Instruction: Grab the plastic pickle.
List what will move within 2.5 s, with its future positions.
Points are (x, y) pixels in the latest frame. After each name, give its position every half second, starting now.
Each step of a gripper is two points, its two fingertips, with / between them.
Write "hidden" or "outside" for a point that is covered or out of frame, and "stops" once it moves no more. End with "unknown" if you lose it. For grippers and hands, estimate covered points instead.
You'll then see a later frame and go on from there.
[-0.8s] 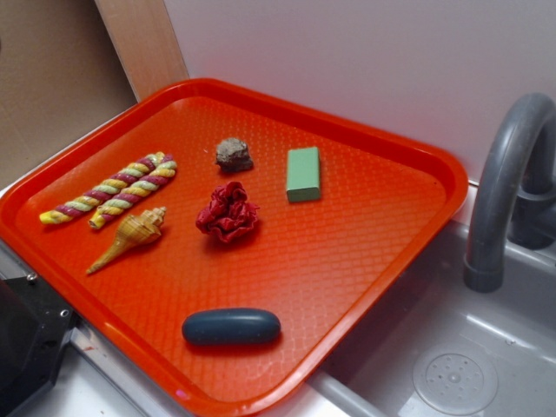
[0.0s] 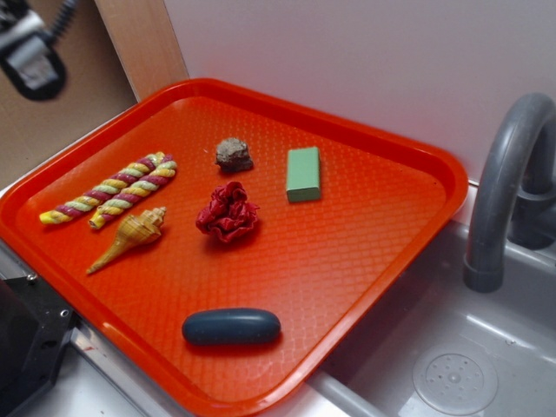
dark green plastic pickle: (231, 327) (231, 327) (231, 327) (224, 312) (213, 287) (201, 262)
robot gripper: (43, 92)/(17, 2) (139, 202)/(126, 106) (201, 305)/(197, 212) (212, 327)/(206, 239) (211, 315)/(202, 240) (210, 303)/(197, 241)

